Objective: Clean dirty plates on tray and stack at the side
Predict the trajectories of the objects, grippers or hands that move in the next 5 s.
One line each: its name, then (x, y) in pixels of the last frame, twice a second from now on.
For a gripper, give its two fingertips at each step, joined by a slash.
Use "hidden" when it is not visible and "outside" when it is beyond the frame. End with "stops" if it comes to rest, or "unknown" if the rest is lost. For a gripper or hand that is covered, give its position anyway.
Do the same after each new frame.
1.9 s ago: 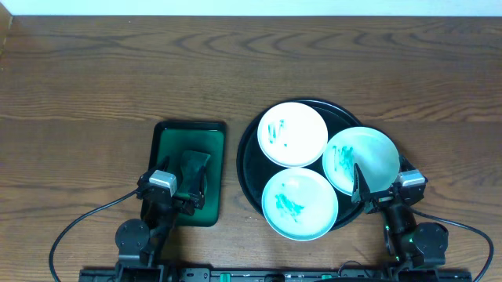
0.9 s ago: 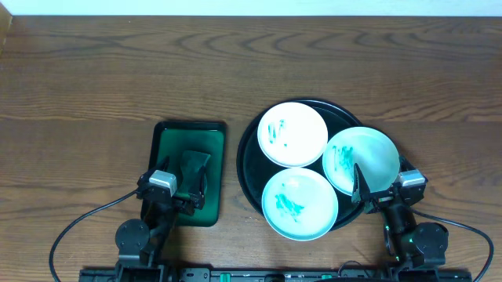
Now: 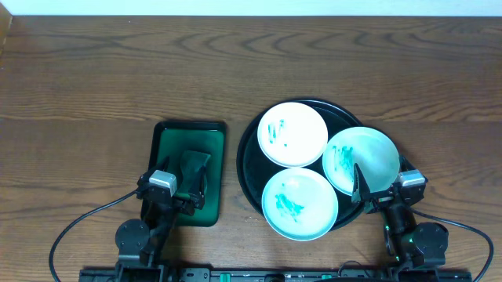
robot's left gripper: (170, 158)/(203, 168) (170, 158)/(203, 168) (170, 158)/(203, 168) (170, 158)/(203, 168) (170, 158)/(203, 168) (180, 159)/(211, 173) (191, 168)/(218, 176) (183, 162)/(213, 161) (166, 166)/(199, 165) stops

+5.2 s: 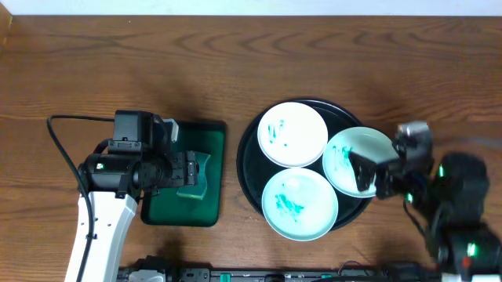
white plate: (293, 135) (293, 135) (293, 135) (293, 135) (293, 135) (292, 135) (288, 136) (284, 139) stops
robot's left gripper: (165, 167)/(198, 167) (165, 167)/(198, 167) (165, 167)/(198, 167) (165, 165)/(198, 165) (165, 165)/(198, 165) (165, 166)/(198, 165) (165, 166)/(198, 165) (163, 164)/(198, 162) (179, 182)/(199, 179) (179, 172)/(205, 170) (186, 172)/(209, 172)
robot's right gripper: (350, 153)/(389, 142) (333, 142)/(367, 145) (325, 148)/(359, 147) (315, 125)/(351, 118) (305, 115)/(333, 112) (308, 129)/(334, 130) (315, 136)/(316, 136) stops

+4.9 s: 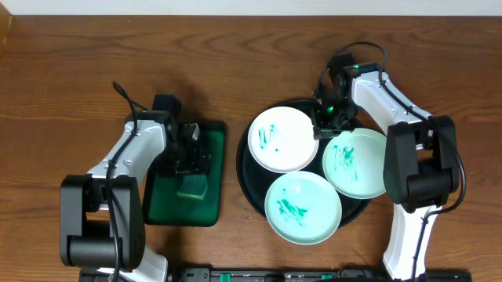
rectangular basin of green water: (184, 173) (184, 173) (181, 173) (177, 173) stops
green and yellow sponge: (195, 175) (196, 175) (193, 175) (187, 175) (184, 175) (184, 175) (184, 175) (184, 175) (184, 174) (184, 173) (180, 158)
robot's left gripper: (183, 172)/(209, 172) (187, 171)/(209, 173) (182, 170)/(204, 171) (171, 172)/(193, 172) (165, 173)/(188, 172) (167, 166)/(189, 166) (173, 164)/(197, 165) (176, 169)/(196, 170) (183, 170)/(190, 170) (185, 169)/(187, 169) (178, 153)/(180, 153)

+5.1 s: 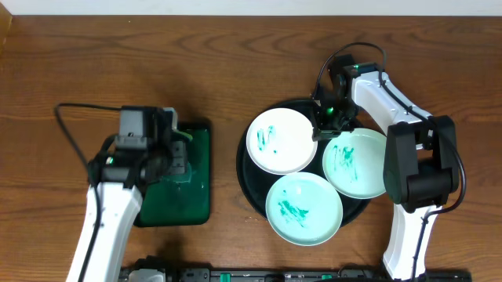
green and yellow sponge: (179, 155) (169, 127) (169, 119) (169, 119) (169, 119) (170, 120) (172, 127) (183, 149) (220, 140) (264, 137) (282, 140)
robot's left gripper: (176, 151)/(178, 151) (163, 122)/(165, 123) (163, 113)/(165, 114) (163, 113)/(165, 114) (163, 113)/(165, 114) (164, 114)/(166, 114) (164, 123)/(166, 123) (179, 152)/(181, 152) (214, 129)/(216, 129) (274, 140)/(275, 140) (285, 132)/(286, 132)

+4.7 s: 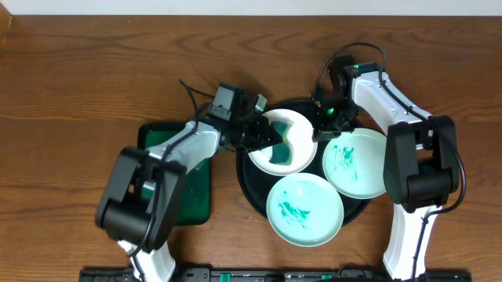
mint green plate: (305, 209) (306, 210) (313, 211) (307, 210) (307, 210) (309, 208) (325, 198) stops
mint green plate: (361, 164) (361, 163) (359, 156) (357, 157) (357, 158) (356, 155) (351, 134) (358, 136) stops
green and yellow sponge: (280, 143) (283, 138) (260, 147) (266, 145) (269, 138) (266, 134) (254, 144) (258, 146) (260, 146) (260, 146) (291, 141)
robot's left gripper: (280, 139)/(281, 139) (279, 137)/(280, 136) (254, 146)/(255, 146) (264, 141)/(266, 141) (287, 143)/(289, 143) (260, 131)/(262, 130) (248, 145)/(249, 145) (259, 143)/(261, 143) (260, 143)/(261, 143) (260, 144)/(262, 143) (293, 137)/(294, 137)
robot's right gripper: (314, 140)/(314, 140) (314, 142)/(314, 142) (313, 142)/(313, 142) (312, 142)/(312, 142) (313, 142)/(313, 142) (314, 143)/(314, 143) (314, 143)/(314, 143) (309, 142)/(320, 142) (304, 136)/(312, 136) (302, 134)/(302, 134) (302, 134)/(302, 134)

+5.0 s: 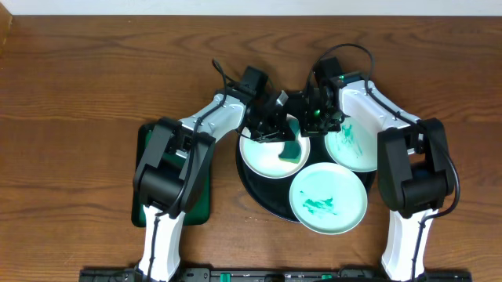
white plate: (275, 145) (270, 145) (267, 144) (267, 142) (267, 142) (274, 136) (284, 129) (293, 122) (302, 112) (306, 106) (308, 104)
mint green plate: (328, 198) (319, 201) (310, 204) (303, 207) stops
mint green plate: (360, 138) (357, 143) (354, 149) (355, 156) stops
round black tray: (307, 157) (301, 158) (297, 160) stops
green and yellow sponge: (291, 141) (269, 143) (252, 142) (246, 130) (223, 127) (209, 137) (197, 149) (184, 161) stops
robot's left gripper: (293, 137)/(294, 137) (262, 144)/(263, 143) (243, 140)/(245, 140) (251, 125)/(253, 125) (232, 119)/(234, 118) (184, 135)/(186, 134) (183, 144)/(185, 143) (178, 160)/(179, 159) stops
robot's right gripper: (302, 134)/(302, 134) (296, 138)/(296, 138) (296, 139)/(296, 139) (297, 140)/(297, 140) (297, 140)/(297, 140) (299, 130)/(299, 130) (315, 114)/(315, 114) (325, 105)/(325, 105) (317, 95)/(317, 95) (318, 87)/(318, 87) (317, 86)/(317, 86)

